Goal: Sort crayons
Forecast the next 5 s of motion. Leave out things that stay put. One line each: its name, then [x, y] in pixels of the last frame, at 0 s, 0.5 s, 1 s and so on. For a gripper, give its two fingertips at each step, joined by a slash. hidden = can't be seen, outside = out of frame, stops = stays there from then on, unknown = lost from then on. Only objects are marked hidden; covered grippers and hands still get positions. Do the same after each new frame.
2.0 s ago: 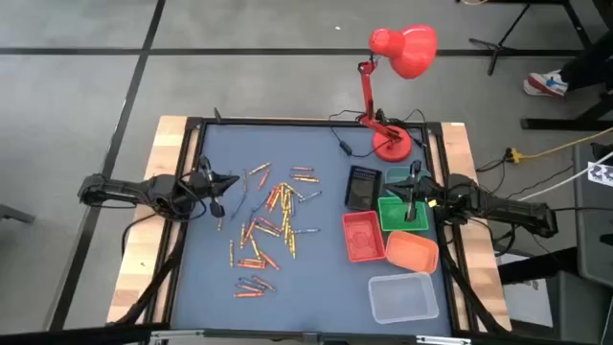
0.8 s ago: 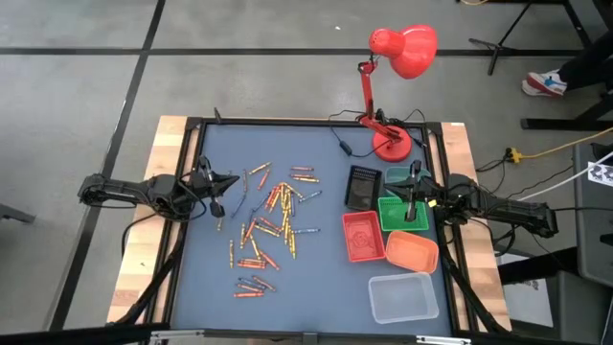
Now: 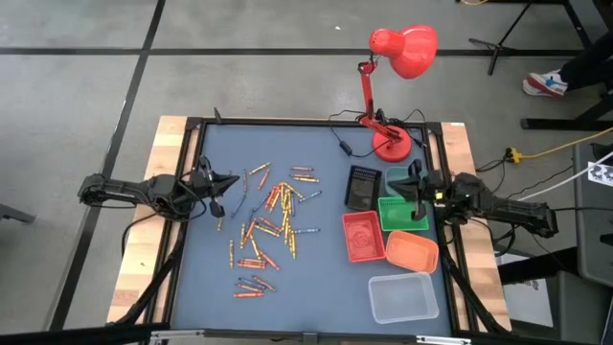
blue crayon: [310, 196] [310, 196] [310, 196] [310, 196] [310, 196] [310, 196] [310, 196] [311, 196] [331, 191] hidden hidden
robot's right gripper: [388, 184]/[388, 183] [398, 181]/[395, 172] [346, 182]/[346, 173] [307, 190]/[308, 181] [305, 199]/[306, 190] [309, 203]/[310, 195] [310, 200]/[310, 198] [311, 200]/[311, 199] [328, 192]/[328, 191] [382, 185]/[382, 184] [407, 181]/[407, 180]

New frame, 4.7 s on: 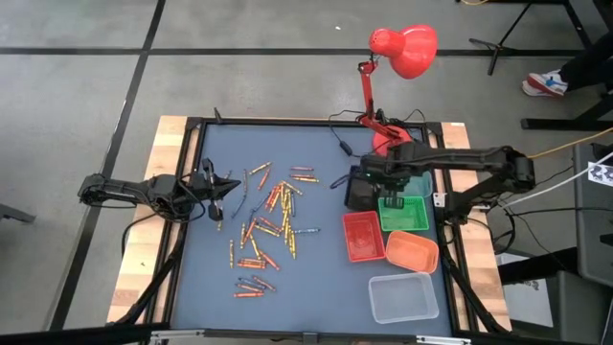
robot's left gripper: [241, 183]/[241, 183] [241, 184]/[241, 184] [245, 193]/[245, 196] [249, 205]/[248, 208] [253, 205]/[254, 209] [225, 208]/[228, 210] [220, 213]/[223, 215] [221, 217]/[224, 219] [222, 218]/[224, 219] [223, 218]/[223, 218] [240, 222]/[240, 222]
robot's right gripper: [394, 184]/[394, 182] [413, 182]/[413, 180] [412, 184]/[412, 178] [411, 186]/[413, 177] [411, 186]/[413, 177] [411, 186]/[412, 177] [411, 186]/[412, 177] [409, 185]/[411, 177] [411, 184]/[412, 176] [413, 181]/[416, 173] [415, 184]/[417, 175]

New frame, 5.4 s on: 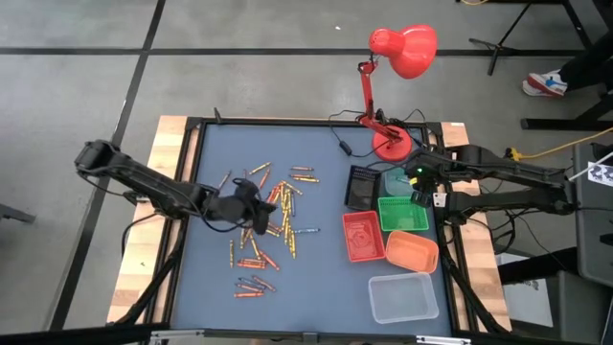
yellow crayon: hidden hidden [351, 180] [354, 184] [358, 189] [359, 191] [357, 189] hidden [359, 192] stops
robot's left gripper: [277, 207]/[277, 207] [311, 186]/[311, 187] [349, 182]/[349, 182] [361, 183]/[361, 183] [359, 184]/[361, 187] [360, 179]/[361, 183] [324, 193]/[325, 198] [315, 211]/[316, 217] [296, 234]/[296, 239] [293, 243]/[293, 248] [294, 242]/[294, 248]
robot's right gripper: [413, 183]/[416, 175] [413, 183]/[416, 175] [413, 183]/[416, 175] [413, 183]/[416, 175] [413, 184]/[416, 175] [386, 192]/[387, 184] [364, 196]/[364, 188] [334, 225]/[333, 216] [320, 234]/[319, 226] [309, 236]/[309, 228] [312, 235]/[312, 228]

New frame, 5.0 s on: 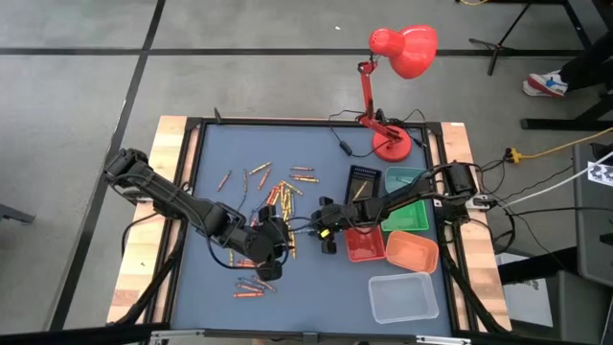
blue crayon: [306, 231] [306, 231] [310, 230] [340, 219] hidden hidden hidden hidden hidden hidden hidden
robot's right gripper: [312, 235]/[312, 228] [311, 232]/[311, 231] [315, 231]/[315, 229] [336, 221]/[336, 220] [382, 188]/[382, 186] [403, 182]/[404, 181] [402, 181]/[403, 180] [407, 181]/[408, 179] [406, 184]/[409, 176] [405, 186]/[409, 177] [406, 189]/[409, 180]

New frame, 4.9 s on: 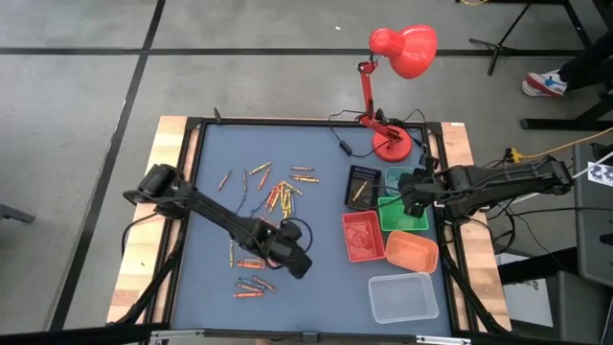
robot's left gripper: [294, 254]/[297, 257] [293, 256]/[297, 258] [295, 250]/[299, 251] [297, 248]/[298, 249] [314, 243]/[314, 243] [347, 224]/[348, 224] [363, 206]/[363, 206] [364, 206]/[364, 206] [365, 205]/[365, 205] [364, 204]/[365, 207] [360, 209]/[361, 214]
robot's right gripper: [406, 187]/[409, 178] [406, 192]/[409, 183] [406, 192]/[409, 183] [406, 197]/[409, 188] [407, 198]/[409, 189] [399, 194]/[402, 185] [374, 206]/[375, 196] [366, 205]/[365, 196] [357, 207]/[357, 199] [359, 206]/[359, 203] [389, 211]/[389, 209]

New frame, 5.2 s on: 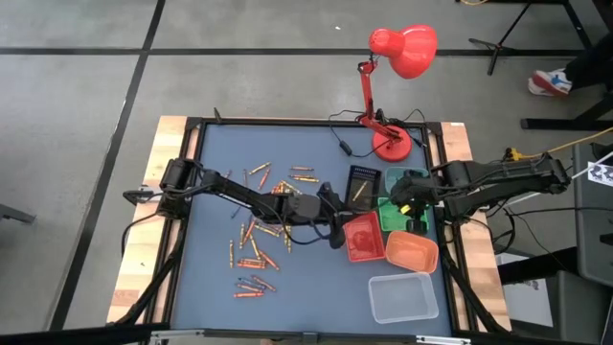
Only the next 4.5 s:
robot's left gripper: [358, 209]/[360, 215] [338, 204]/[340, 209] [306, 216]/[309, 220] [291, 212]/[294, 216] [286, 214]/[290, 217] [284, 214]/[288, 216] [283, 218]/[287, 221] [282, 224]/[286, 226] [284, 224]/[285, 224] [302, 223]/[303, 223]

